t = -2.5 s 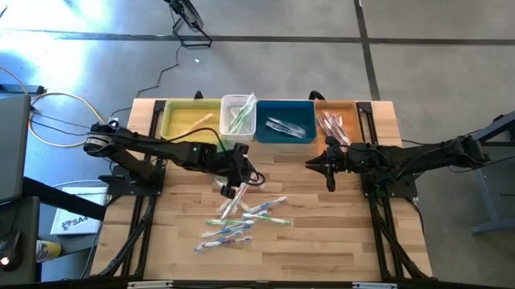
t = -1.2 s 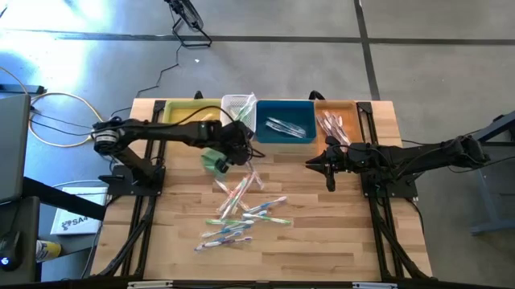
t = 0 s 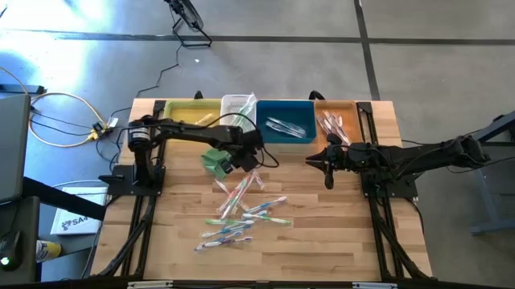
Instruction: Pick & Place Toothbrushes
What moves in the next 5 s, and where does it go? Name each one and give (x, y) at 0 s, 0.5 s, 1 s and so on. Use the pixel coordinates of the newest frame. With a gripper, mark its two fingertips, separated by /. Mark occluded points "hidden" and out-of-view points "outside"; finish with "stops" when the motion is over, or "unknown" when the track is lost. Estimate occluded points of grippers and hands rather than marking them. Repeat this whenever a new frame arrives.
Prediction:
pink wrapped toothbrush: (255, 174) (255, 174) (255, 174) (256, 174) (265, 167) (281, 158) (295, 148) (299, 144) stops
robot's left gripper: (252, 159)/(246, 163) (251, 163)/(245, 168) (249, 167)/(243, 172) (247, 168)/(245, 170) (255, 165)/(254, 166) (276, 155)/(276, 155) (291, 148)/(291, 148) (296, 148)/(296, 148) stops
robot's right gripper: (306, 162)/(306, 159) (306, 162)/(306, 159) (306, 162)/(306, 159) (306, 162)/(306, 159) (306, 162)/(306, 159) (306, 165)/(306, 163) (308, 181)/(308, 179) (305, 167)/(305, 164) (305, 158)/(306, 155) (306, 155)/(307, 152) (306, 150)/(309, 145)

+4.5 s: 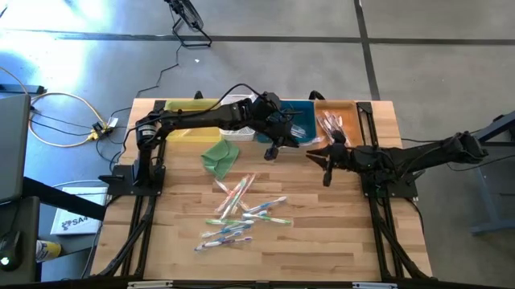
pink wrapped toothbrush: (303, 144) (301, 146) (301, 149) (304, 151) (303, 152) (302, 152) (304, 149) (309, 144) (316, 133) (328, 128) (328, 130)
robot's left gripper: (298, 146)/(298, 146) (298, 148)/(298, 148) (295, 154)/(295, 154) (296, 155)/(296, 155) (297, 153)/(296, 154) (300, 146)/(296, 156) (301, 141)/(298, 152) (284, 136)/(282, 148) (242, 140)/(240, 152) (216, 143)/(215, 155) (216, 144)/(214, 157)
robot's right gripper: (306, 155)/(307, 152) (306, 150)/(309, 145) (300, 156)/(303, 146) (300, 157)/(301, 153) (301, 153)/(301, 153) (301, 154)/(301, 153) (301, 153)/(301, 153) (306, 146)/(306, 145) (313, 131)/(314, 131) (321, 124)/(322, 124) (336, 122)/(337, 122)

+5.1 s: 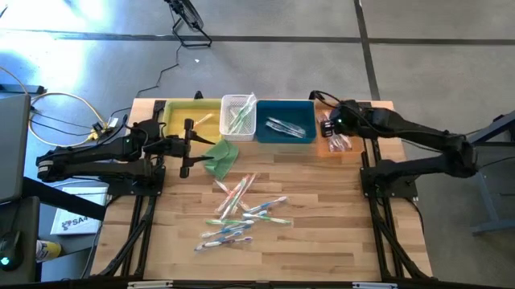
robot's right gripper: (335, 123)/(336, 123) (331, 128)/(331, 128) (334, 123)/(341, 121) (321, 119)/(324, 118) (314, 123)/(314, 123) (299, 145)/(299, 145) (284, 161)/(284, 161) (284, 160)/(284, 160) (279, 161)/(279, 161) (274, 176)/(274, 176) (277, 189)/(277, 187)

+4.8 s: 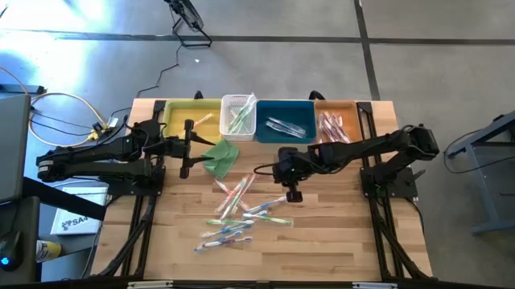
blue wrapped toothbrush: (266, 206) (266, 206) (266, 206) (264, 205) (263, 202) (263, 197) (265, 177) (267, 169) (270, 154) (274, 132) (277, 117)
robot's right gripper: (276, 182)/(276, 182) (279, 202)/(277, 194) (275, 207)/(273, 199) (275, 204)/(274, 199) (278, 200)/(278, 199) (280, 196)/(280, 196) (281, 179)/(281, 179) (284, 173)/(284, 173) (283, 160)/(283, 160) (290, 137)/(290, 137) (291, 125)/(291, 125)

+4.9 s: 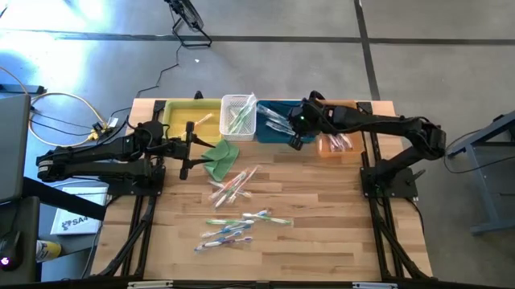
blue wrapped toothbrush: (277, 116) (278, 120) (282, 124) stops
robot's right gripper: (292, 126)/(292, 125) (293, 126)/(293, 126) (295, 128)/(295, 128) (292, 129)/(294, 125) (288, 127)/(289, 124) (278, 149)/(279, 146) (270, 170)/(270, 166) (270, 187)/(270, 183) (272, 207)/(272, 204) (272, 209)/(272, 208) (274, 213)/(274, 213)

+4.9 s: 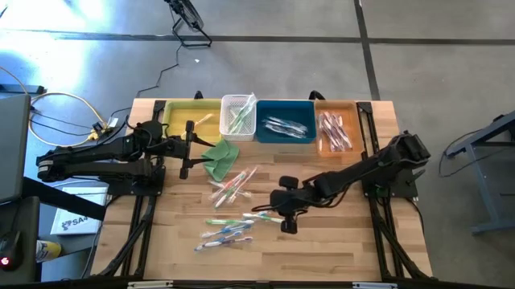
green wrapped toothbrush: (268, 218) (268, 218) (268, 218) (268, 218) (268, 218) (271, 215) (272, 196) (269, 171) (260, 151) (252, 140) (249, 137)
robot's left gripper: (216, 147)/(214, 159) (216, 147)/(214, 159) (216, 147)/(214, 159) (216, 148)/(214, 160) (216, 148)/(214, 160) (216, 148)/(214, 160) (216, 147)/(214, 159) (216, 145)/(215, 157) (220, 129)/(222, 141) (229, 124)/(231, 136) (237, 124)/(239, 136)
robot's right gripper: (274, 211)/(274, 211) (276, 222)/(276, 216) (274, 220)/(274, 212) (276, 225)/(276, 218) (276, 219)/(276, 217) (280, 217)/(280, 216) (280, 202)/(280, 202) (280, 171)/(280, 170) (272, 152)/(272, 151) (262, 139)/(262, 138) (258, 139)/(258, 138)

